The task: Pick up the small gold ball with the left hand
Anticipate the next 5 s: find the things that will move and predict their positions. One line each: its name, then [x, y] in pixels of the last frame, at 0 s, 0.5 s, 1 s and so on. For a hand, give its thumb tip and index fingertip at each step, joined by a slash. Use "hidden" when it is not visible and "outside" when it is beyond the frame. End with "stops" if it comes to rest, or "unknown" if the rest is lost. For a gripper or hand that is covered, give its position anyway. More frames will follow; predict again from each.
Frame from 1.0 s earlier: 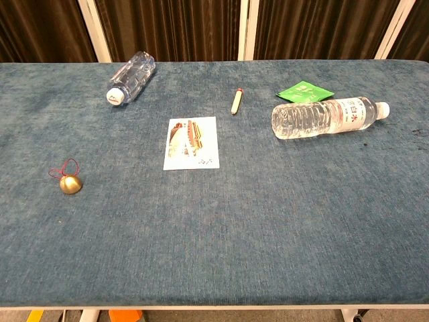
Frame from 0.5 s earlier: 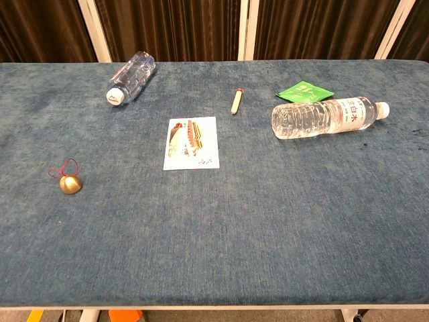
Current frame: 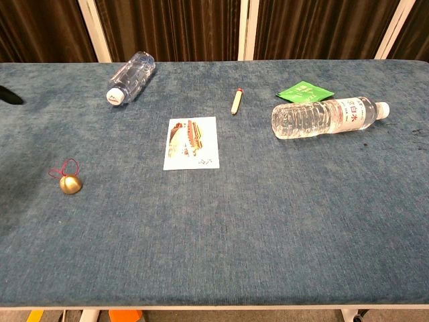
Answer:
small gold ball with red string: [70, 184] [70, 184] [70, 184] [70, 184] [70, 185] [70, 185] [70, 185] [70, 183] [56, 146] [44, 125] [37, 109]
left robot hand: [0, 173]/[21, 102] [46, 193]/[78, 136] [54, 192]/[74, 158] [57, 188]/[70, 170] [60, 184]/[68, 173] [64, 182]/[68, 174] [65, 181]/[66, 174] [64, 179]/[62, 172] [49, 141]/[45, 135] [39, 117]/[31, 113] [26, 101]/[21, 96]

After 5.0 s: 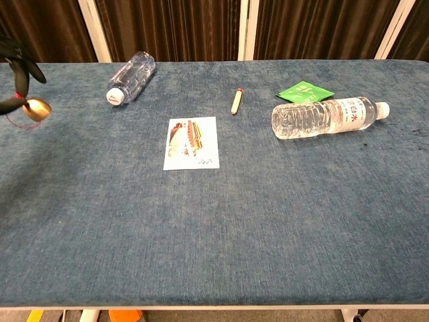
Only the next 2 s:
small gold ball with red string: [37, 109] [38, 124] [40, 140] [43, 159] [44, 163]
left robot hand: [26, 101]/[21, 96] [32, 116]/[26, 112] [34, 133]/[30, 129] [39, 153]/[36, 148] [41, 155]/[50, 143]

